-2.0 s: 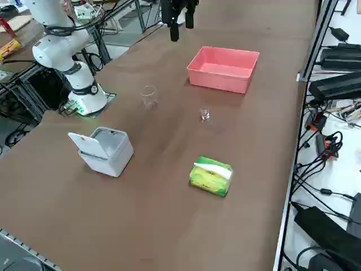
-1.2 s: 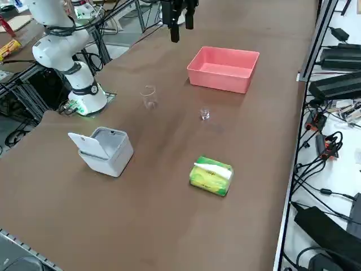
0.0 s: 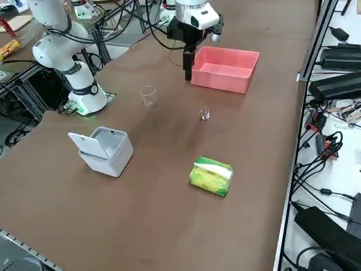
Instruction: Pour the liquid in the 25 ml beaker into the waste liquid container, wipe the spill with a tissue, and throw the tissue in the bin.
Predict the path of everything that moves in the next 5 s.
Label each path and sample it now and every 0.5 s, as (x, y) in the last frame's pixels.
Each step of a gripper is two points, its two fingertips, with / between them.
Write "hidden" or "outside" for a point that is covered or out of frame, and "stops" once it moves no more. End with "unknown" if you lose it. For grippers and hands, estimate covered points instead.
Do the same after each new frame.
gripper: (188, 79)/(192, 65) (190, 94)/(189, 78) (191, 100)/(185, 83) (197, 95)/(185, 80) (196, 92)/(180, 80) (193, 96)/(176, 85) (197, 103)/(180, 92) (201, 114)/(184, 104) (204, 119)/(187, 109) (207, 120)/(190, 111) (210, 118)/(192, 111)

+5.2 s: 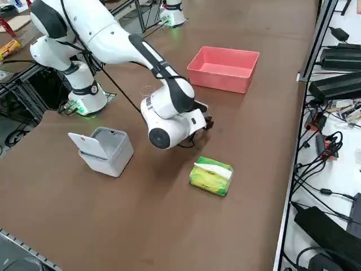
gripper: (210, 119)/(193, 111) (210, 119)/(193, 112) (211, 118)/(194, 111) (213, 115)/(196, 108) (214, 115)/(196, 109) (213, 116)/(196, 110) (213, 116)/(196, 110) (215, 113)/(198, 107) stops

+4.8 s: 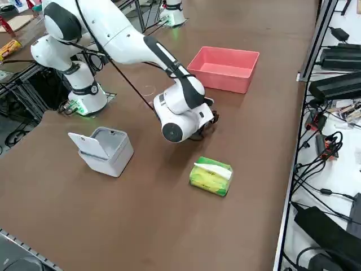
gripper: (215, 113)/(199, 108) (214, 113)/(200, 109) (214, 114)/(199, 109) (214, 114)/(199, 110) (213, 115)/(199, 110) (212, 114)/(200, 111) (211, 114)/(201, 111) (211, 114)/(203, 111) (213, 114)/(204, 111) (219, 109)/(210, 107) (222, 101)/(213, 98)

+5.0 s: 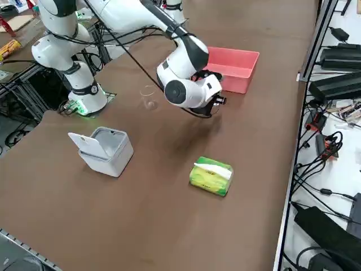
small glass beaker: (217, 100) (219, 95) (222, 89) (222, 86) (221, 83) (221, 78) (221, 74) (221, 71) (222, 67) (223, 64) (223, 63)
gripper: (222, 101)/(213, 98) (226, 97)/(217, 94) (229, 89)/(220, 87) (228, 87)/(219, 86) (225, 85)/(217, 82) (225, 80)/(217, 78) (225, 79)/(216, 76) (226, 74)/(218, 71) (226, 70)/(218, 67) stops

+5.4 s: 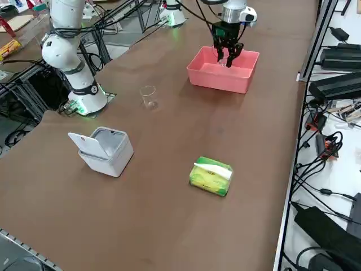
small glass beaker: (223, 62) (224, 61) (225, 59) (225, 57) (224, 55) (224, 53) (220, 50) (216, 48) (212, 48) (208, 48) (204, 50)
gripper: (228, 66)/(221, 62) (229, 66)/(222, 62) (230, 63)/(223, 60) (232, 60)/(224, 57) (232, 60)/(224, 58) (230, 57)/(222, 55) (225, 53)/(218, 51) (220, 53)/(213, 51) (216, 54)/(209, 51) (212, 54)/(205, 51) (207, 55)/(200, 53)

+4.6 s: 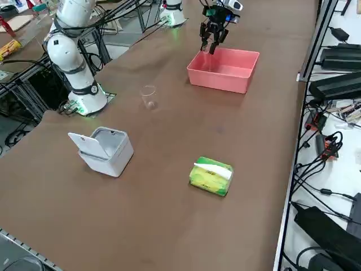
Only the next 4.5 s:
small glass beaker: (207, 48) (203, 50) (202, 52) (202, 52) (206, 46) (215, 34) (225, 22) (219, 35) (218, 51) (219, 68)
gripper: (211, 54)/(204, 51) (207, 56)/(200, 53) (205, 58)/(198, 56) (205, 59)/(198, 57) (209, 54)/(202, 52) (217, 41)/(210, 38) (230, 27)/(222, 23) (227, 37)/(219, 33) (225, 55)/(216, 50) (226, 69)/(216, 65)

